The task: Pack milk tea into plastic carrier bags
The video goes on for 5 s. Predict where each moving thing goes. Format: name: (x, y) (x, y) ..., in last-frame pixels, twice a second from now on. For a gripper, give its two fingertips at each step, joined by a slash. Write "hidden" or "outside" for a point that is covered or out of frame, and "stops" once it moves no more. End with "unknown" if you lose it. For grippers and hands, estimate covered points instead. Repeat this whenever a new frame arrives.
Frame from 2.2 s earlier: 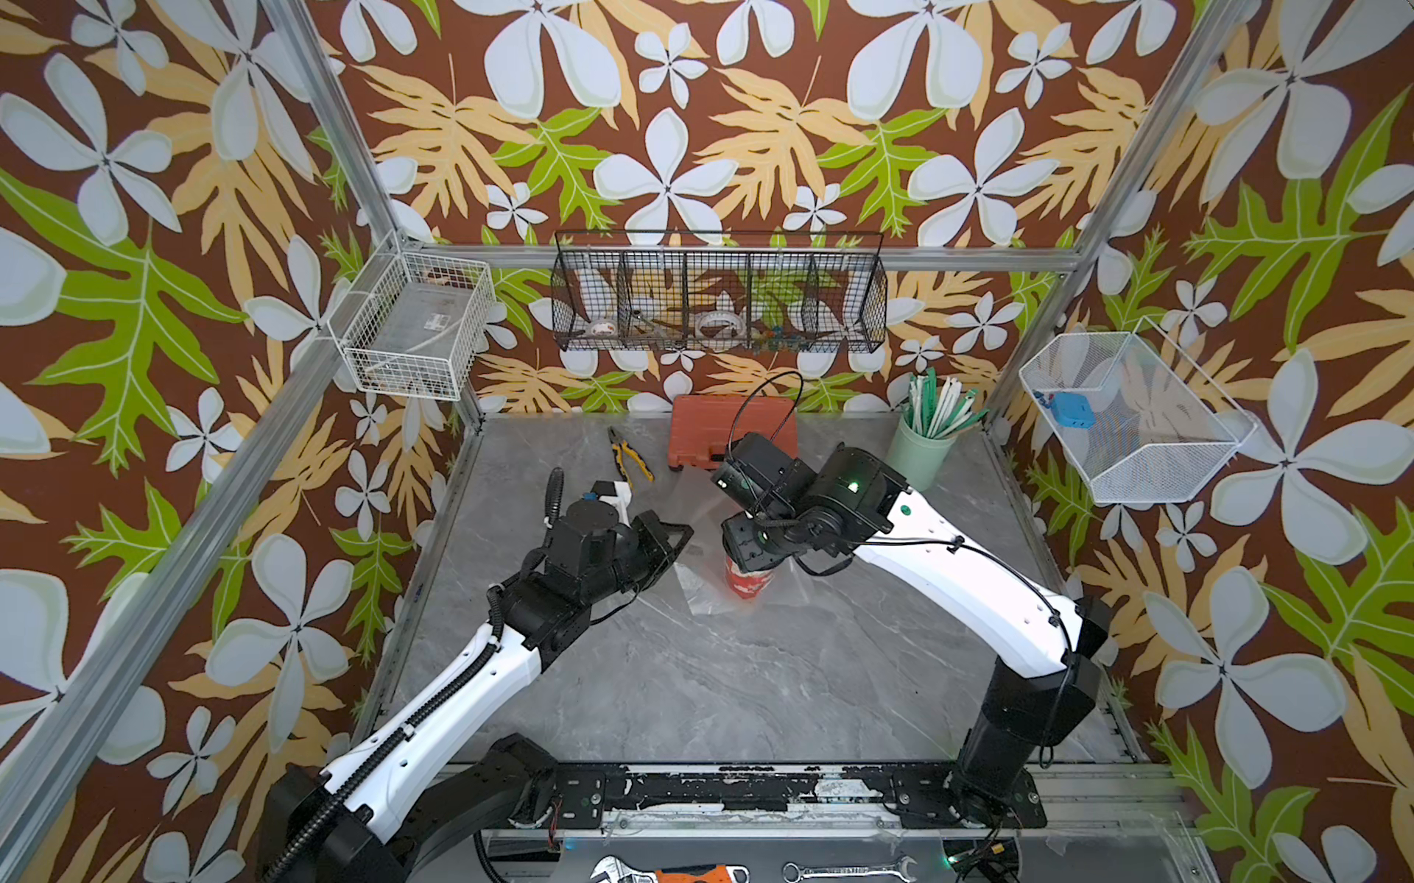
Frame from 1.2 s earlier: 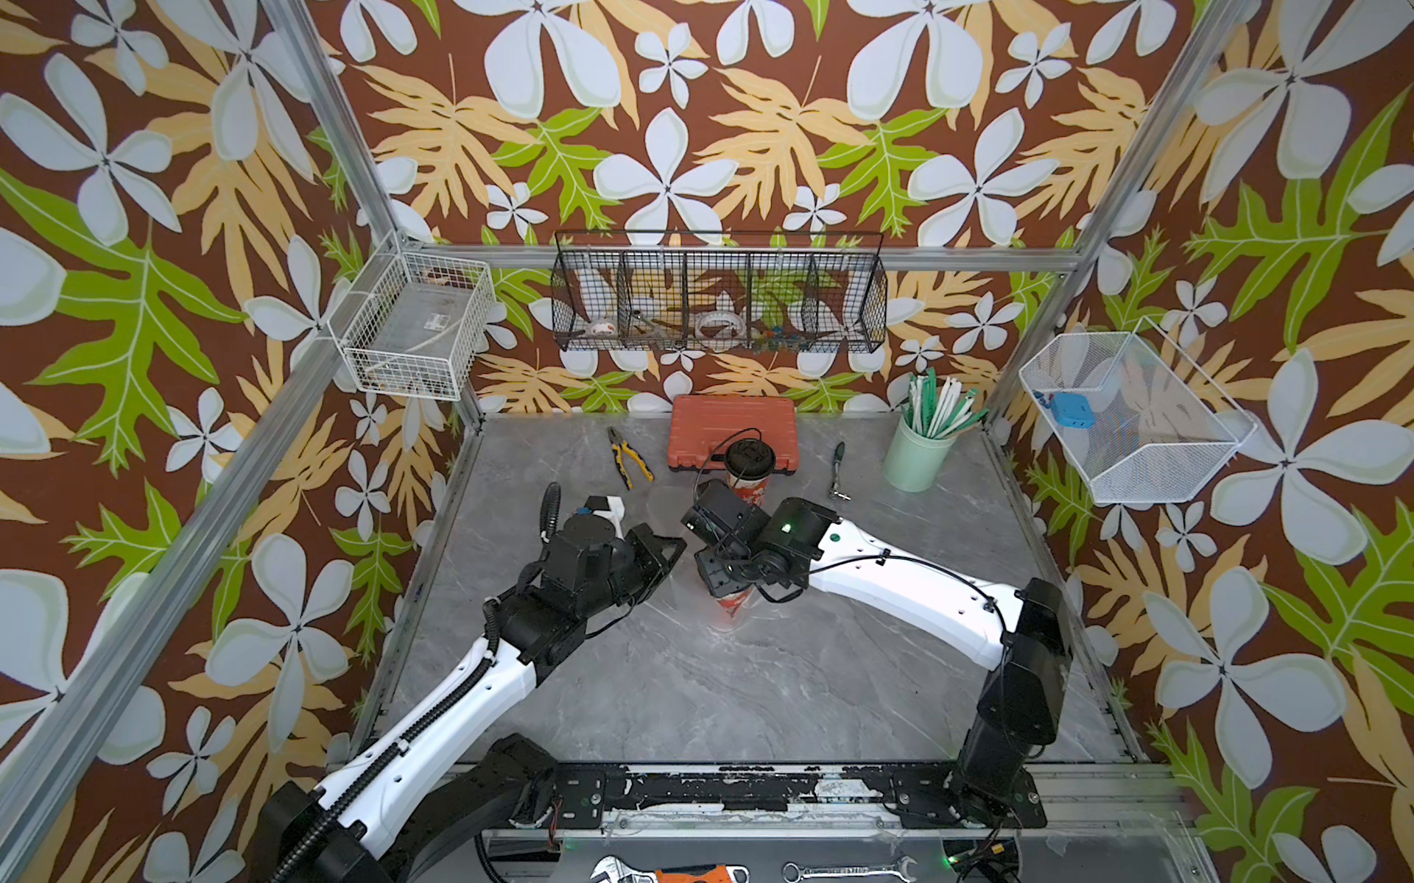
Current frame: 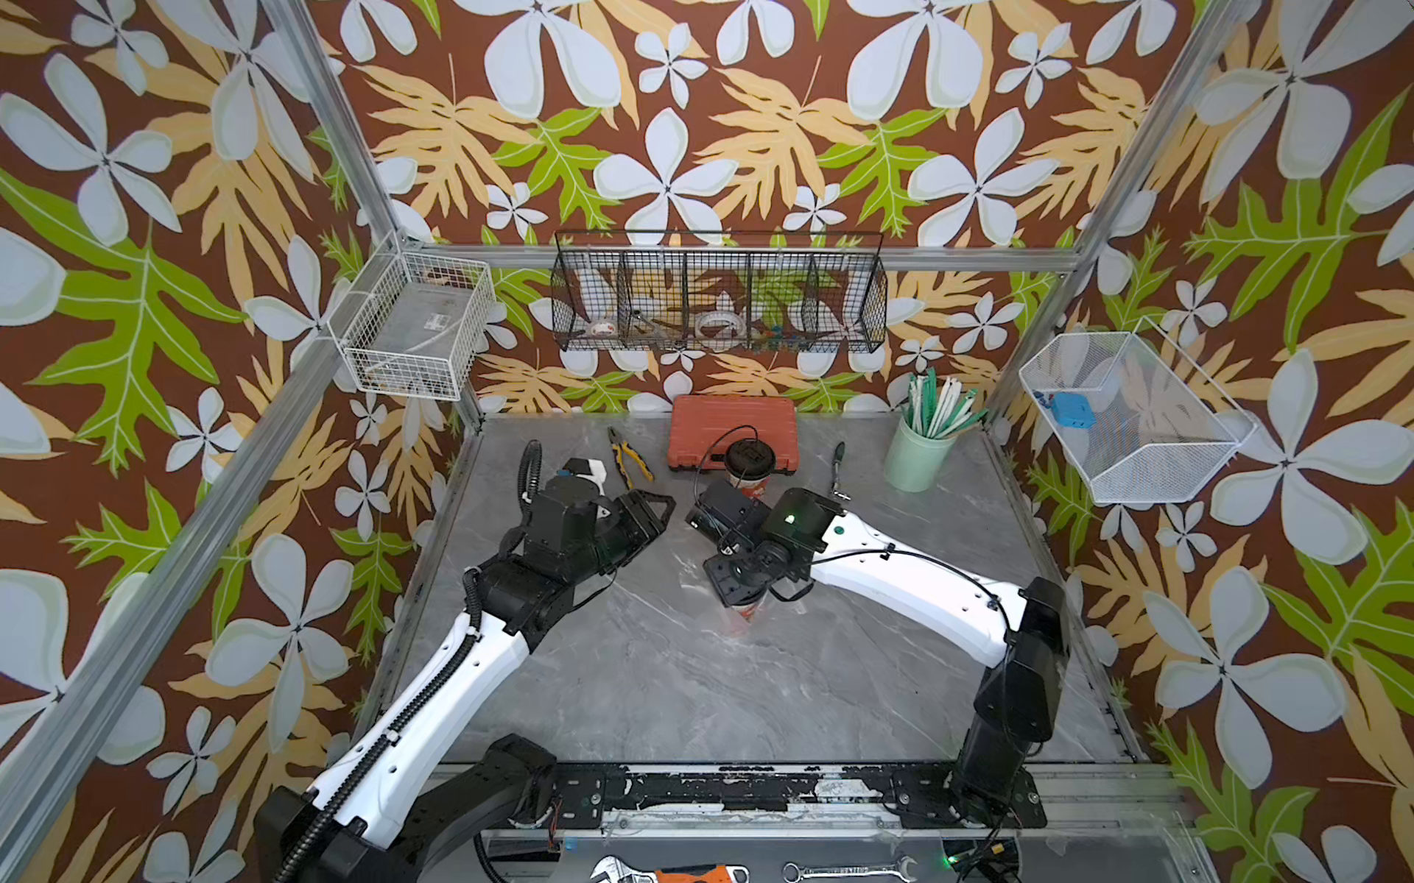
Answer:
red milk tea cup with black lid: (742, 594) (749, 616) (745, 623) (742, 622) stops
robot's left gripper: (651, 521)/(672, 501) (672, 515)/(693, 502) (652, 524)/(681, 509) (674, 520)/(682, 515) (682, 520)/(683, 520) (677, 517)/(677, 517) stops
robot's right gripper: (720, 586)/(752, 569) (731, 605)/(766, 589) (728, 604)/(762, 590) (728, 605)/(763, 590) (716, 587)/(763, 568) (731, 525)/(776, 511) (760, 455)/(800, 448) (730, 444)/(770, 436) (725, 451)/(766, 441) (723, 450)/(756, 442) (744, 450)/(778, 442)

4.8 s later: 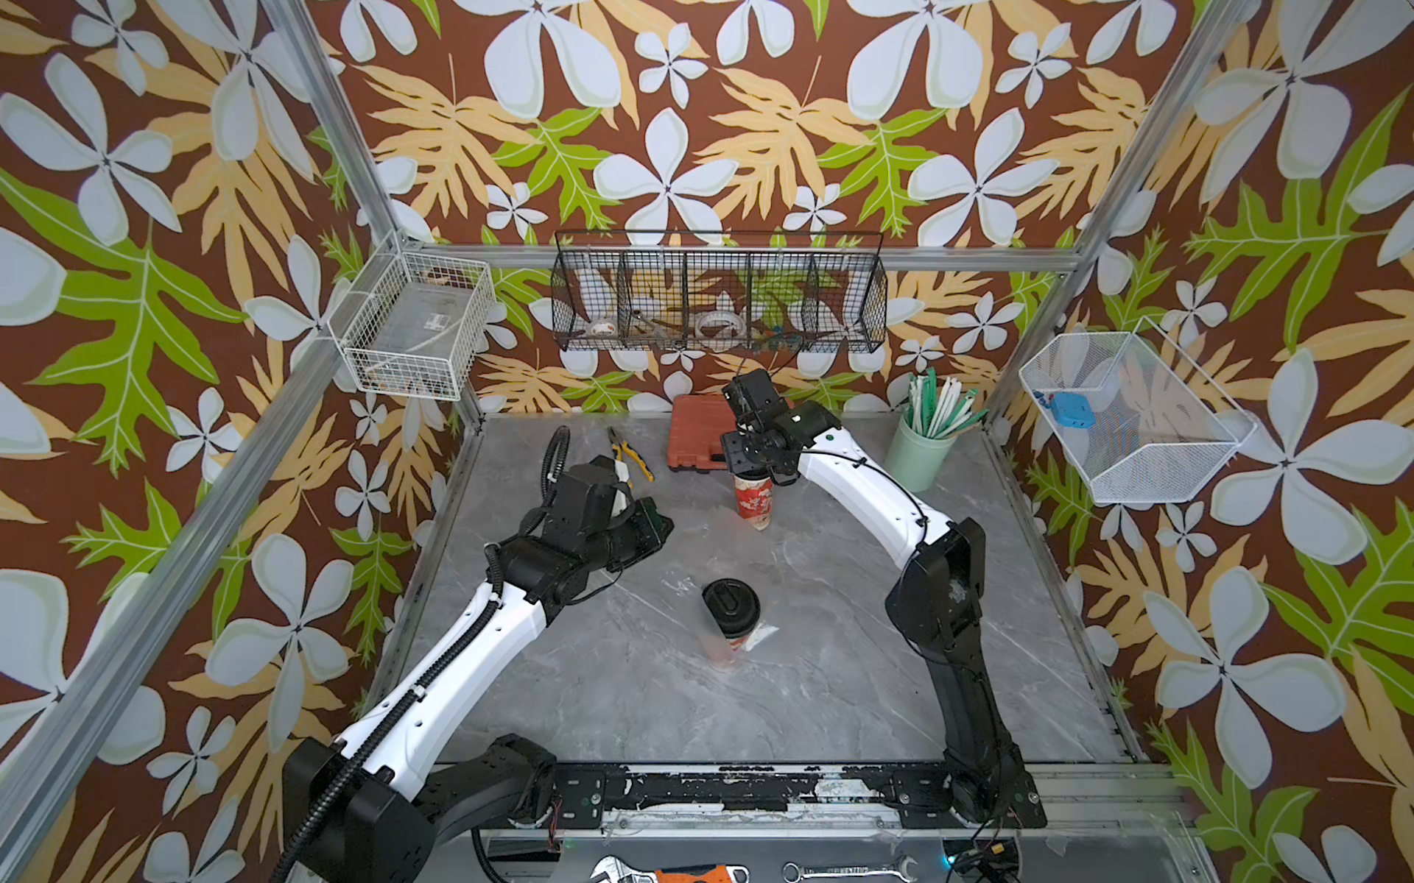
red milk tea cup with black lid: (753, 486) (787, 495) (797, 479) (787, 456) (727, 484) (718, 490) (750, 511) (741, 520) (732, 515) (729, 539) (725, 549)
robot's right gripper: (731, 454)/(764, 446) (768, 467)/(803, 458) (791, 441)/(831, 434) (788, 421)/(831, 413) (733, 447)/(772, 435) (726, 452)/(766, 443) (747, 474)/(788, 462) (729, 481)/(768, 468) (716, 477)/(755, 463) (711, 514)/(747, 500) (707, 527)/(741, 513)

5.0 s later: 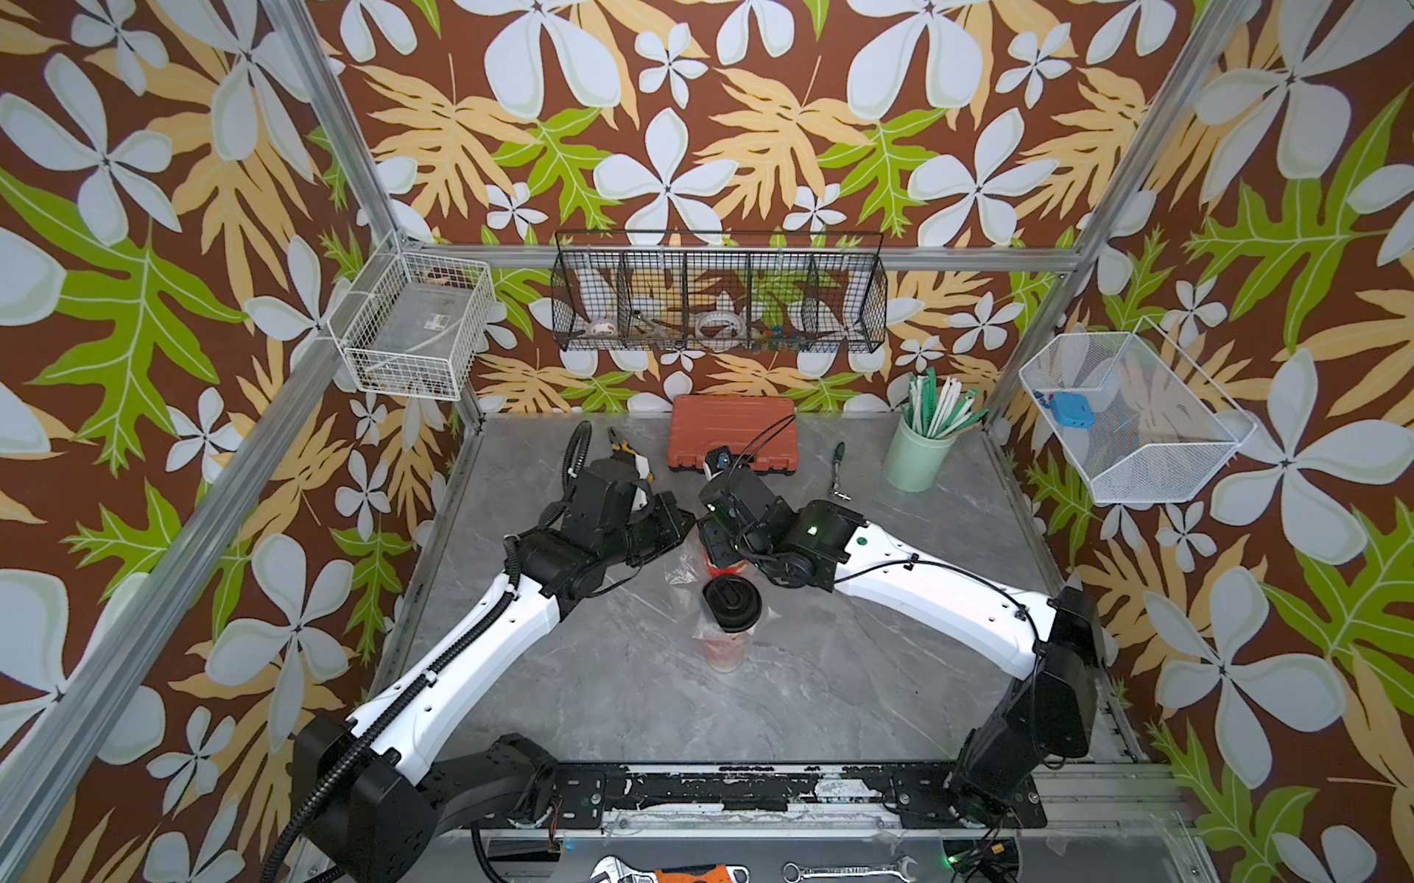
red milk tea cup with black lid: (725, 550) (720, 536) (715, 561) (711, 566) (703, 572) (704, 569) (709, 561) (705, 543) stops
clear plastic carrier bag: (720, 600) (716, 598) (723, 600) (727, 600) (723, 592) (725, 586) (727, 583) (717, 566) stops
robot's right gripper: (707, 527)/(741, 513) (706, 509)/(742, 496) (700, 536)/(734, 525) (697, 536)/(740, 520) (726, 499)/(770, 486) (761, 528)/(789, 521) (774, 511)/(775, 511) (780, 523)/(807, 519) (761, 513)/(786, 510) (741, 526)/(764, 520) (750, 531)/(753, 530)

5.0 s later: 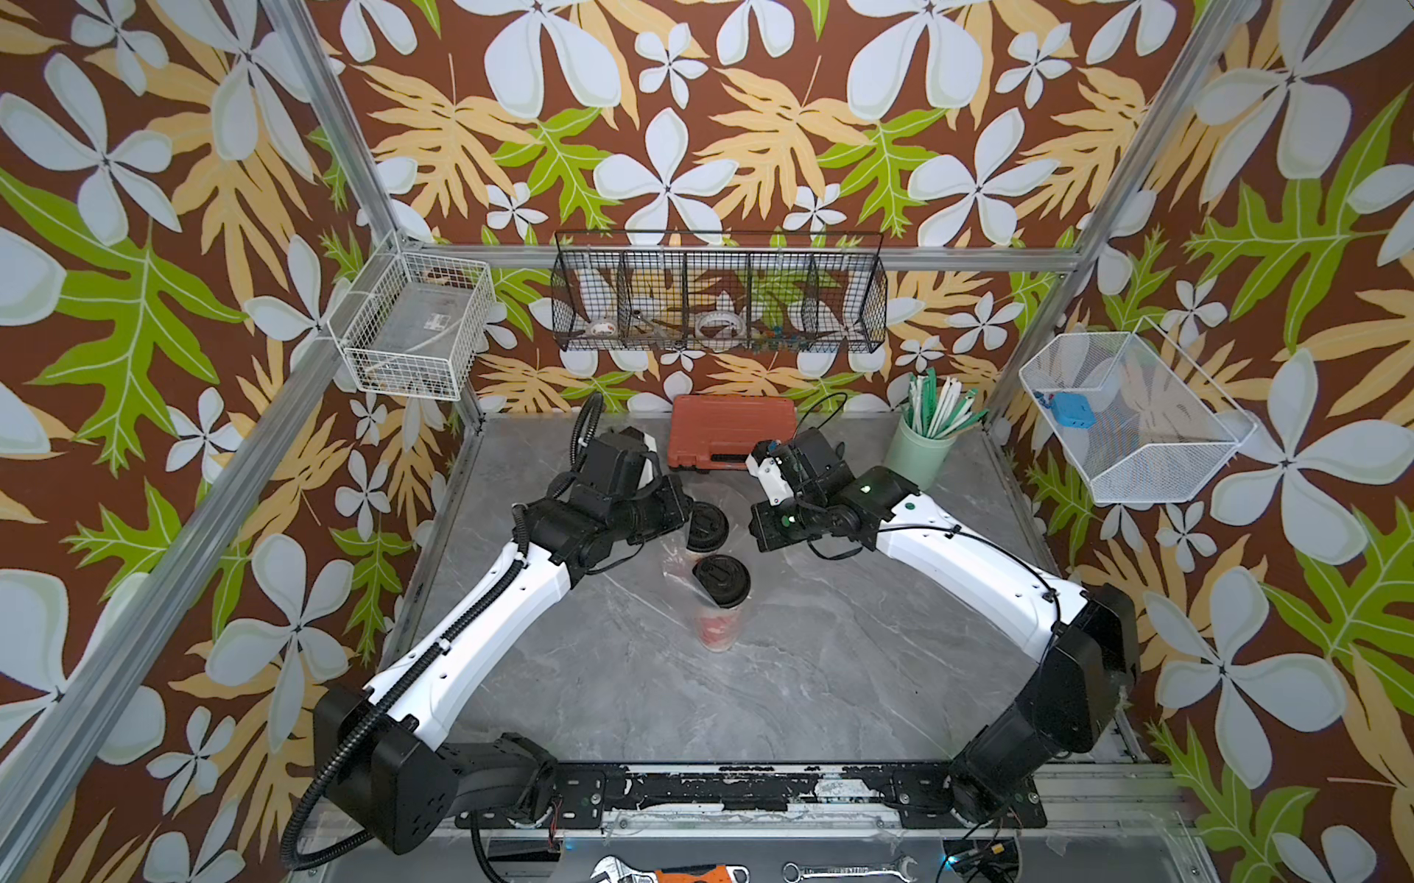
robot's left gripper: (693, 504)/(693, 504) (696, 499)/(696, 499) (703, 489)/(704, 489) (694, 490)/(694, 490) (691, 491)/(695, 489) (685, 493)/(698, 488) (665, 514)/(694, 504) (652, 542)/(683, 529) (678, 540)/(680, 540) (679, 538)/(679, 538) (692, 512)/(692, 512)

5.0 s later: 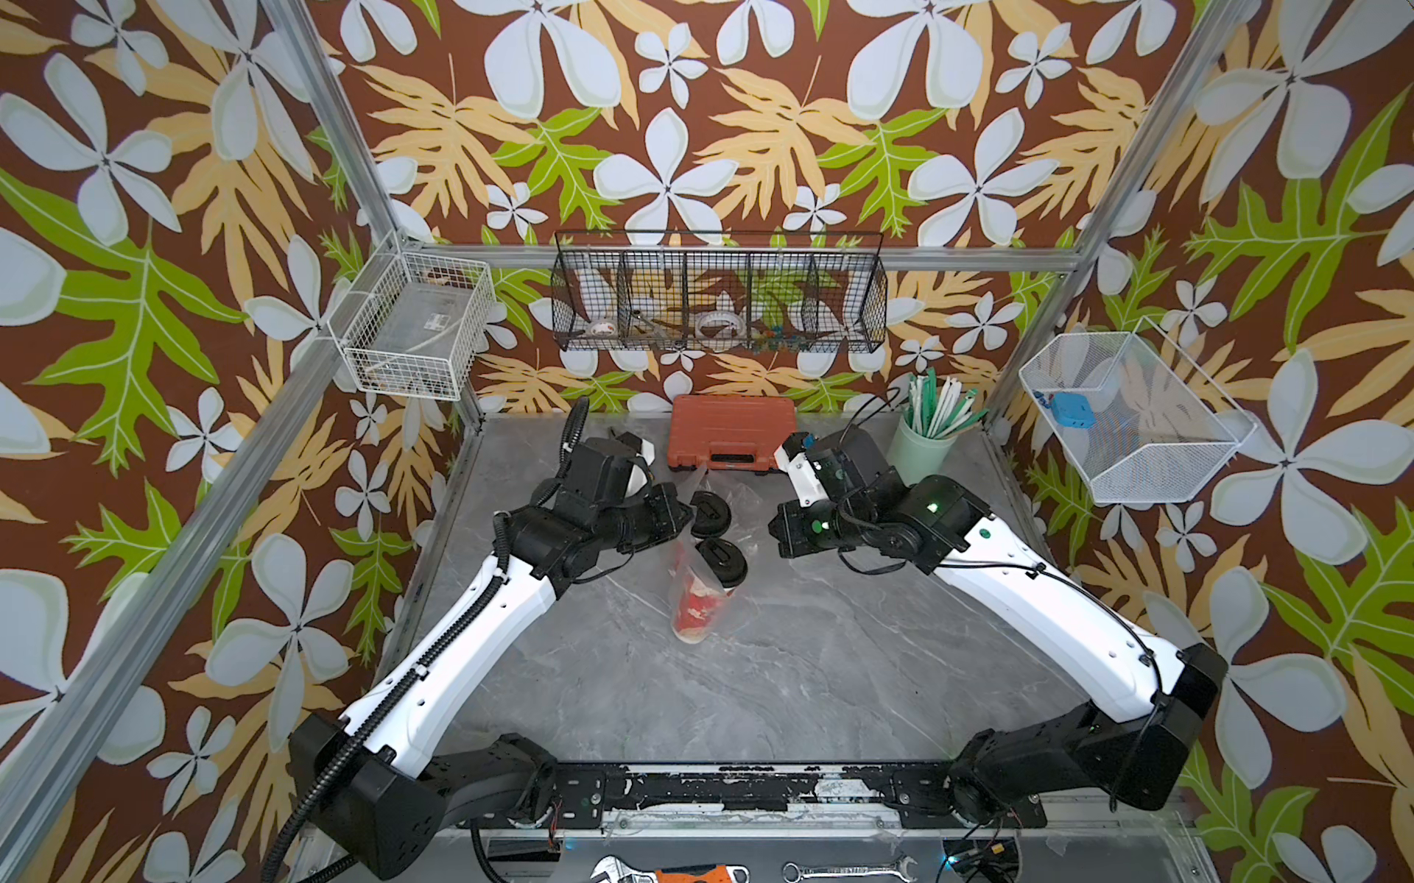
green wrapped straw: (917, 419) (917, 419) hidden (917, 419) hidden hidden (912, 408) (881, 393) (747, 453) (687, 466) (674, 479)
robot's left gripper: (691, 513)/(691, 513) (662, 522)/(662, 522) (642, 522)/(654, 518) (645, 529)/(650, 527) stops
robot's right gripper: (769, 530)/(770, 530) (777, 512)/(781, 511) (911, 432)/(936, 437) (926, 402)/(949, 408) (884, 391)/(906, 392) (897, 401)/(902, 401) (924, 364)/(925, 364) (899, 358)/(900, 358) (748, 417)/(749, 416) (699, 413)/(700, 413) (687, 420)/(688, 419)

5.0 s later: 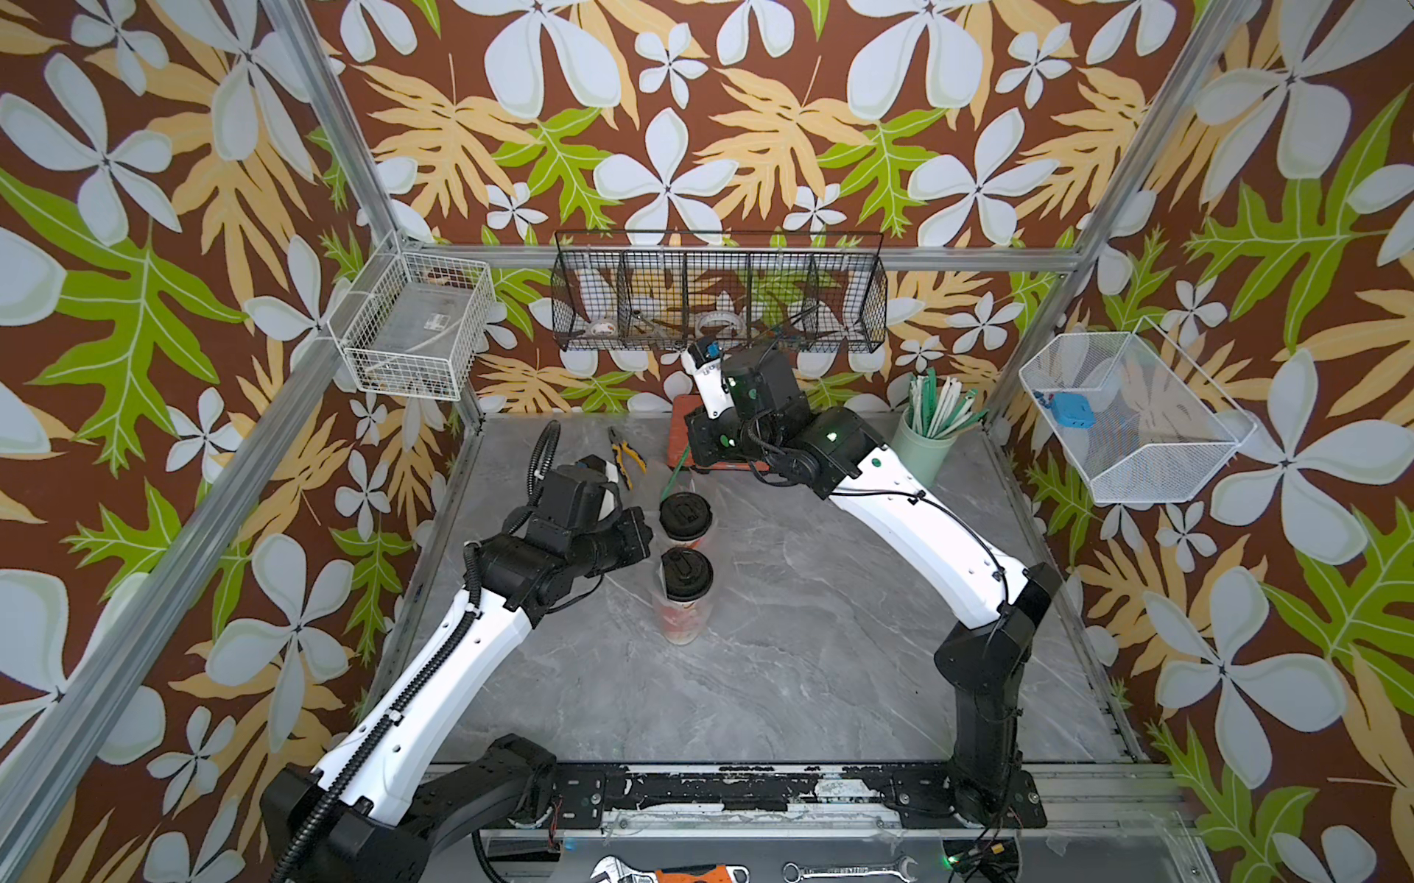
green wrapped straw: (674, 479) (663, 492) (656, 517) stops
green wrapped straw: (928, 411) (928, 411) (928, 411) (928, 411) hidden (928, 411) (928, 411) (928, 411) (931, 405) (952, 388) (893, 389)
robot's right gripper: (687, 420)/(688, 419) (673, 433)/(674, 432) (648, 481)/(649, 480) (638, 457)/(661, 443) (816, 395)/(840, 392) (926, 387)/(945, 390) (932, 364)/(946, 367) (929, 366)/(932, 367) (945, 350)/(947, 350) (993, 310)/(995, 310) (916, 332)/(918, 332)

